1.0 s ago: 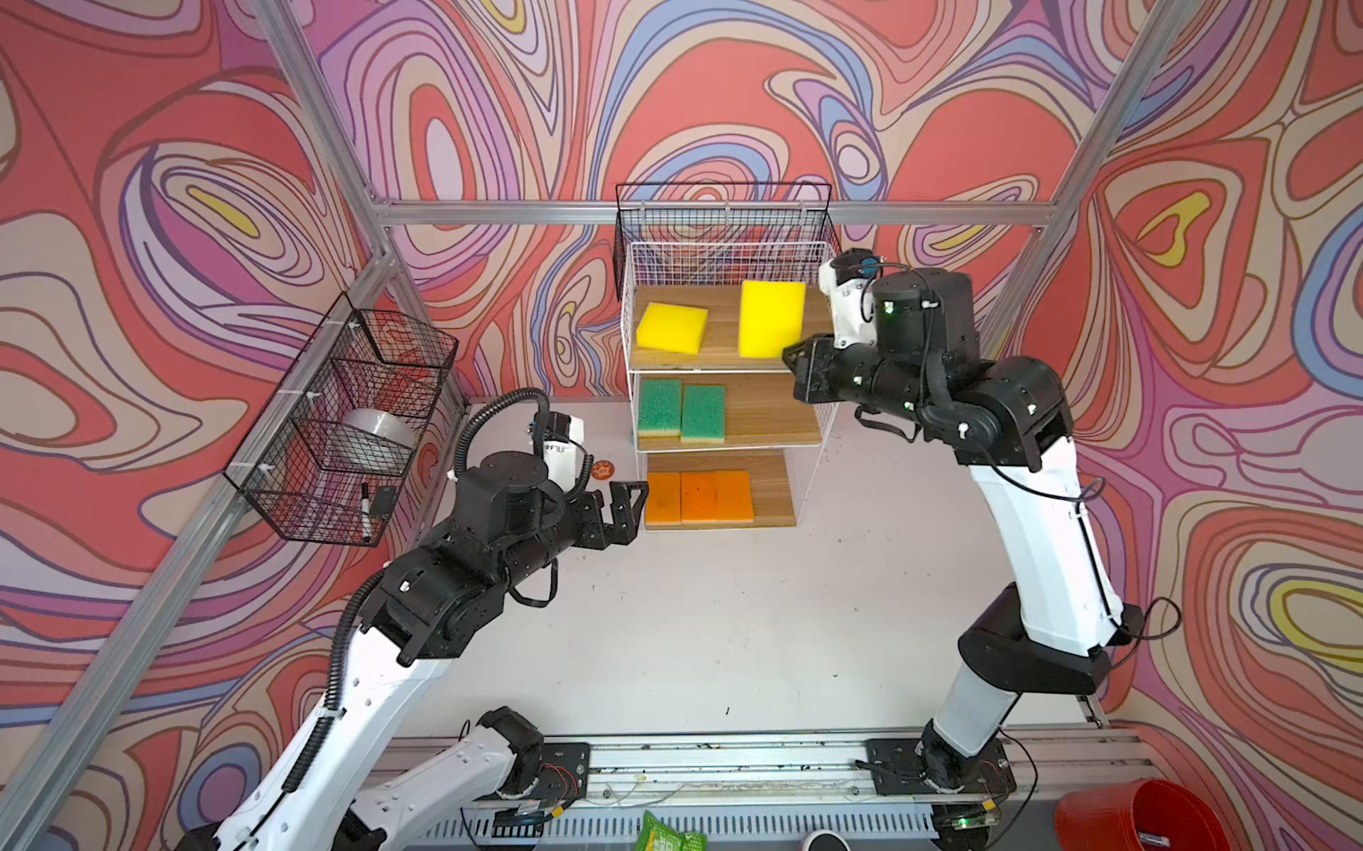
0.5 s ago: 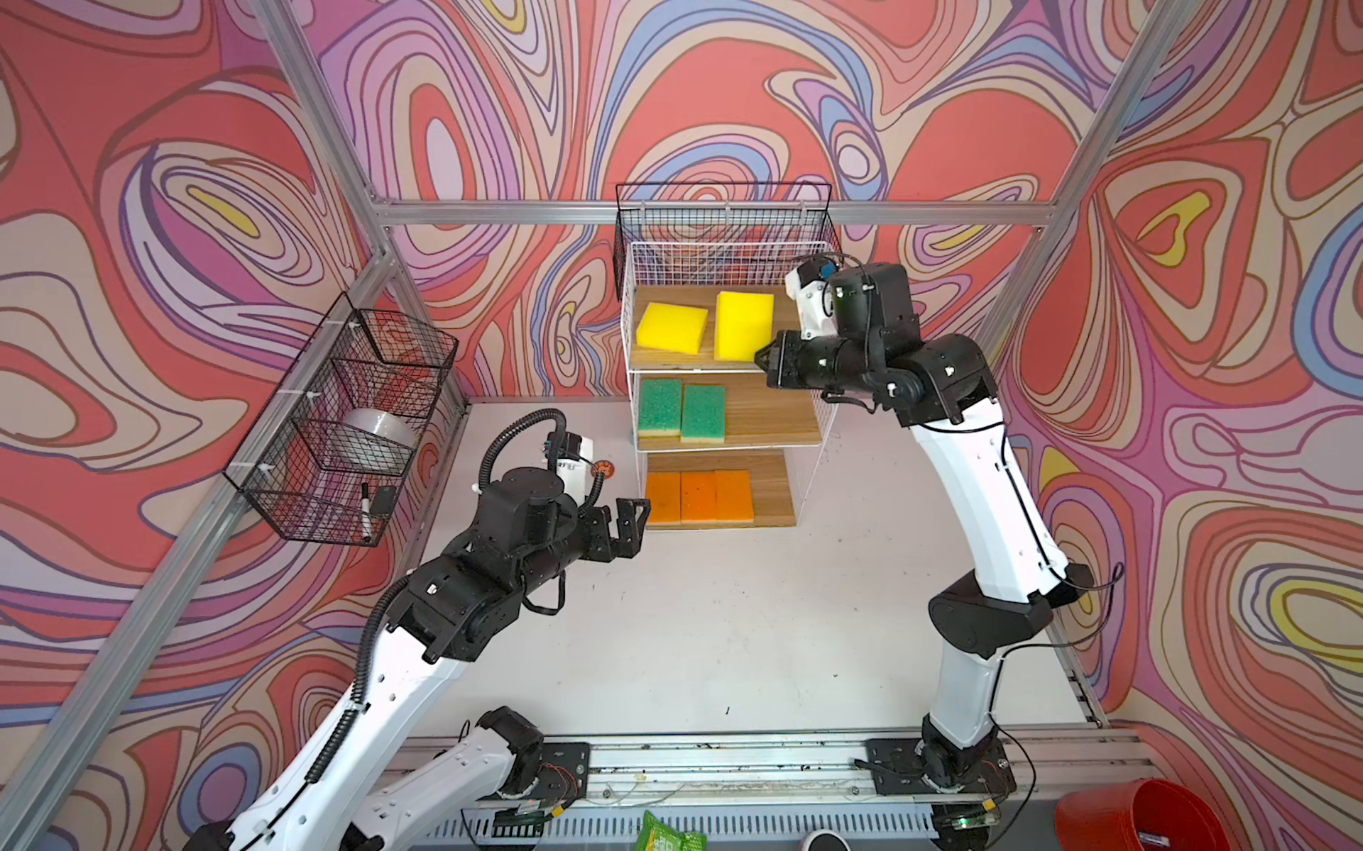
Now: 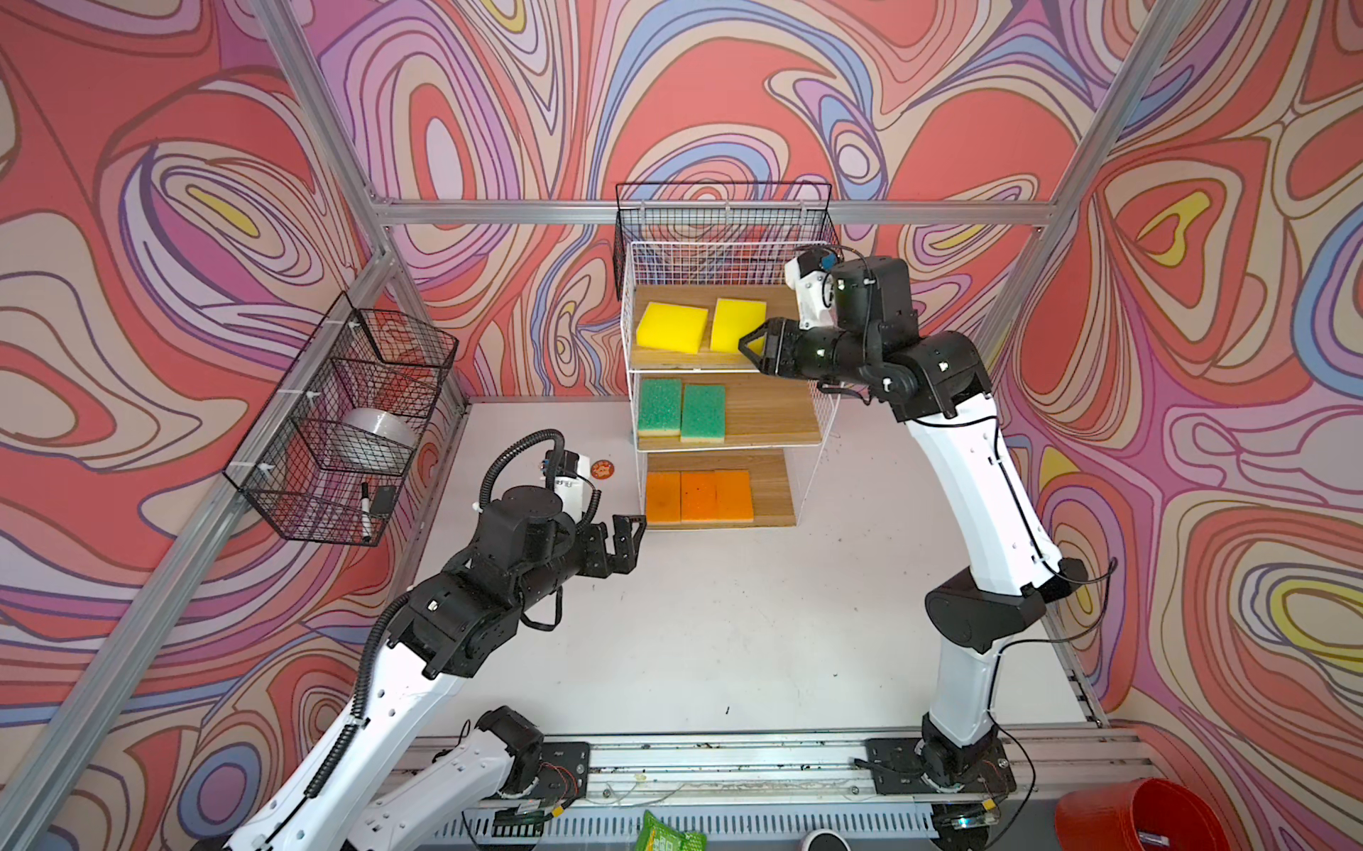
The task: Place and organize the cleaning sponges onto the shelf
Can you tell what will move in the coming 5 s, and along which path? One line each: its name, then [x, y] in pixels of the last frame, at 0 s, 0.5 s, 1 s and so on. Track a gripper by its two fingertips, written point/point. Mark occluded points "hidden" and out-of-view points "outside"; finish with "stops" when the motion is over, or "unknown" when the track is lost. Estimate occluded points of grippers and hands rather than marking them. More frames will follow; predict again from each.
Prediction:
robot's left gripper: [589, 516]/[645, 520] [593, 521]/[648, 526] [594, 528]/[648, 532] [592, 533]/[646, 537] [589, 533]/[643, 537] [587, 533]/[642, 537] [570, 528]/[629, 531] [526, 531]/[592, 530] [513, 565]/[574, 555] [500, 548]/[553, 534] [510, 528]/[562, 521]
robot's right gripper: [742, 343]/[763, 346] [747, 337]/[782, 342] [737, 308]/[775, 318] [724, 306]/[760, 316] [706, 300]/[737, 311] [703, 296]/[739, 307] [715, 303]/[758, 313] [772, 382]/[814, 379] [824, 503]/[872, 506] [887, 504]/[937, 523] [897, 503]/[948, 519]

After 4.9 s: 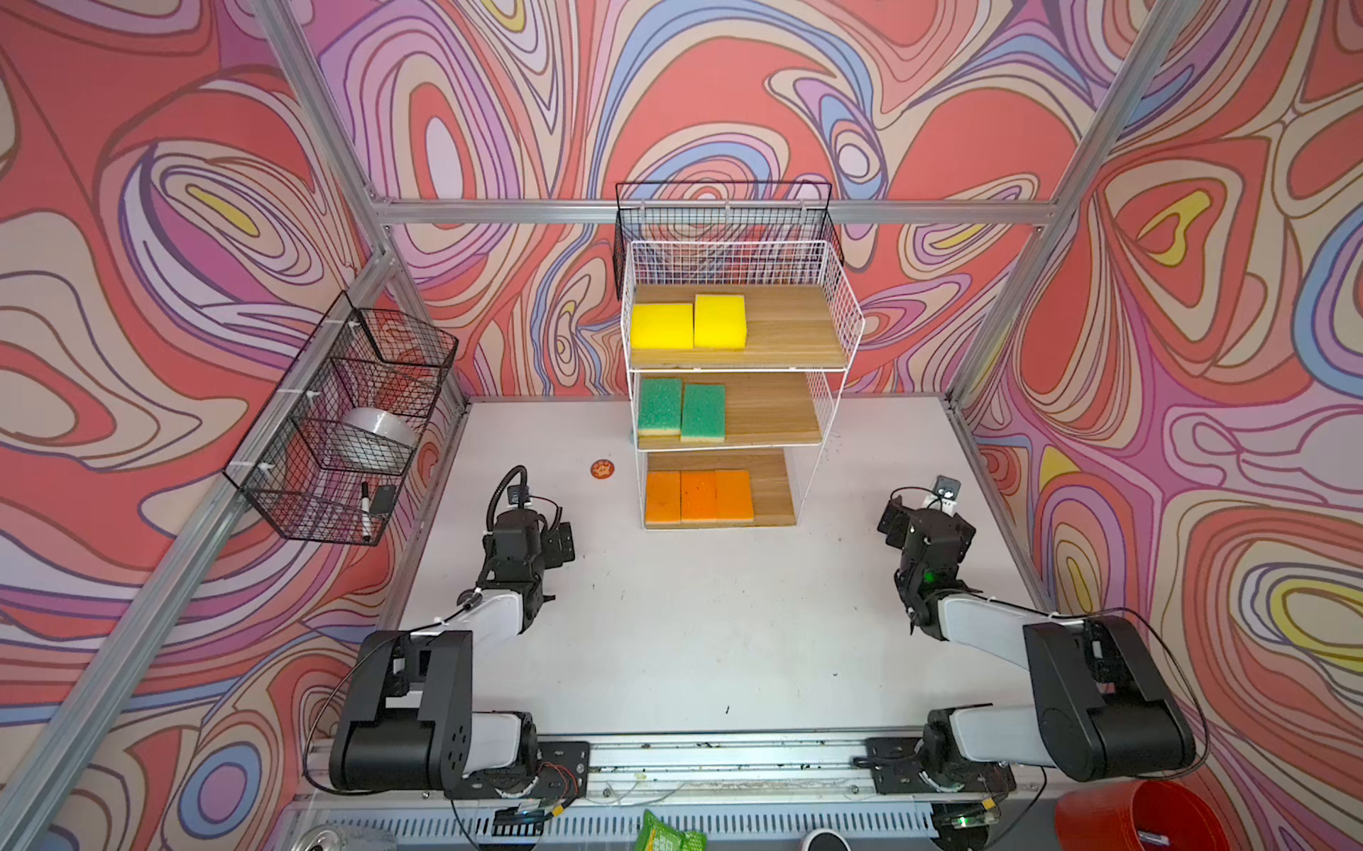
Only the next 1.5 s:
robot's right gripper: [900, 499]/[951, 516] [899, 516]/[951, 532] [864, 483]/[913, 489] [864, 488]/[911, 493]

